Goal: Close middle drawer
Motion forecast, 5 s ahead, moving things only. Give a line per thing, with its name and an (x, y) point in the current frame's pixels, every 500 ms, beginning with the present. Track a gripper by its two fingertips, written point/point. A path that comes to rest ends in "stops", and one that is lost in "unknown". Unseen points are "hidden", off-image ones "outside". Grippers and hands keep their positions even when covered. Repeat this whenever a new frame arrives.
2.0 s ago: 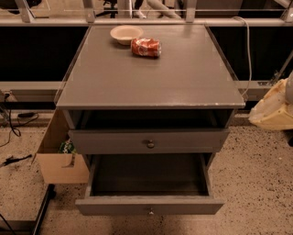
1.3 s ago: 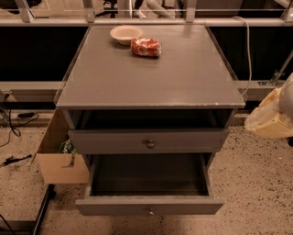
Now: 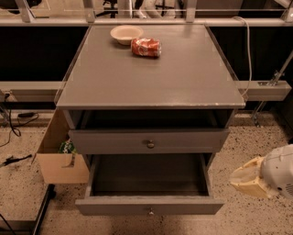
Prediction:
robot gripper: (230, 176)/(230, 182) (228, 183)/(228, 189) (218, 203)/(218, 208) (212, 215)/(212, 221) (207, 227)/(207, 230) (203, 233)/(203, 233) (200, 233)/(200, 233) (193, 227)/(193, 232) (187, 224)/(186, 229) (181, 221)/(180, 225) (177, 218)/(177, 223)

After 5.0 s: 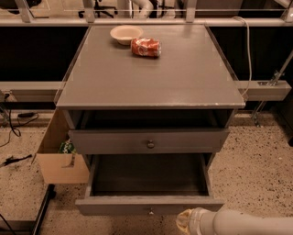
gray wooden drawer with knob: (150, 185) (150, 185) (150, 185) (150, 185) (150, 185) (150, 185) (150, 185) (149, 176) (149, 171) stops
robot gripper: (177, 218)/(177, 223) (177, 218)/(177, 223) (177, 218)/(177, 222) (177, 217)/(176, 222) (176, 217)/(176, 221) (176, 216)/(175, 221) (176, 212)/(174, 223) (181, 199)/(177, 232) (183, 194)/(178, 233) (177, 204)/(174, 229) (173, 208)/(172, 218)

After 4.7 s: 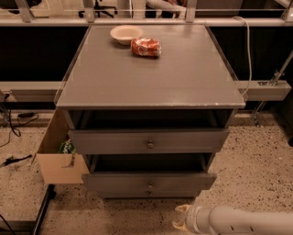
robot gripper: (175, 209)/(173, 224) (172, 208)/(171, 215) (169, 204)/(169, 208) (166, 198)/(166, 203) (165, 196)/(165, 201) (165, 196)/(164, 202) (169, 186)/(164, 213) (171, 179)/(165, 219) (167, 184)/(164, 204) (164, 186)/(163, 191) (164, 181)/(163, 185)

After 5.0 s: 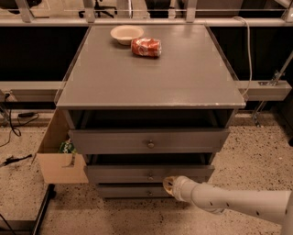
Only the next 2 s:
robot gripper: (164, 181)/(163, 185) (163, 178)/(163, 182) (162, 175)/(162, 179) stops

